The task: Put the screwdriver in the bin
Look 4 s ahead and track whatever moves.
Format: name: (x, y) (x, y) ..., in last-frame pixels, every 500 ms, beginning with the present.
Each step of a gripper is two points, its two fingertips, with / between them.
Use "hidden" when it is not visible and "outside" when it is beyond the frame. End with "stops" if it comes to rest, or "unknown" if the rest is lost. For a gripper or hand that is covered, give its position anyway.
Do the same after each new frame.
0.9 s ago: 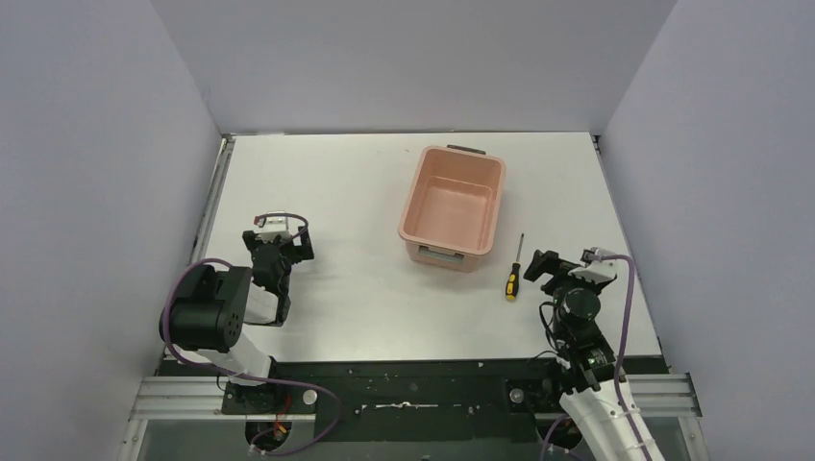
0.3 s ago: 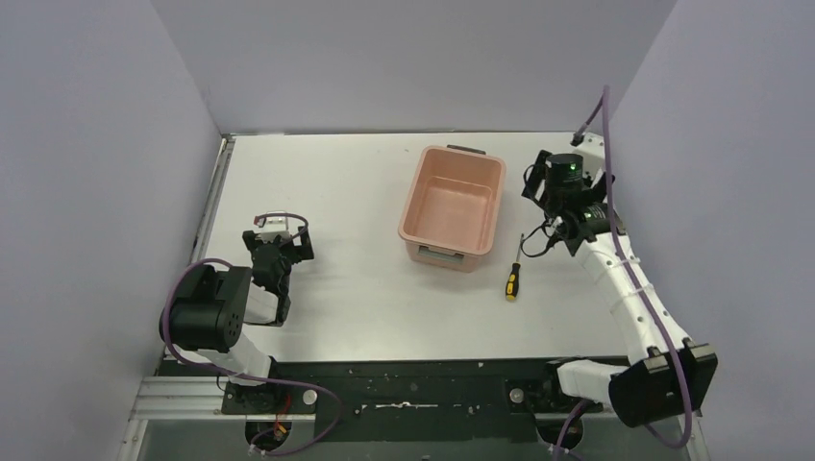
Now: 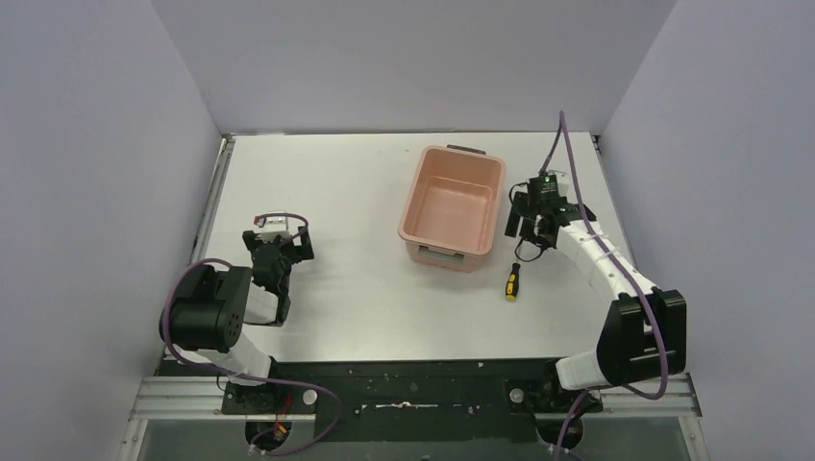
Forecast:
black and yellow screwdriver: (514, 269) (519, 269) (513, 217) (478, 182) (457, 217) (456, 224) stops
right gripper: (511, 233)/(545, 243) (516, 259)/(533, 263) (510, 219)/(520, 222) (472, 183)/(483, 185) (451, 226)/(462, 227) (437, 218)/(470, 220) (459, 186)/(501, 194) (507, 254)/(555, 262) (508, 267)/(555, 275)

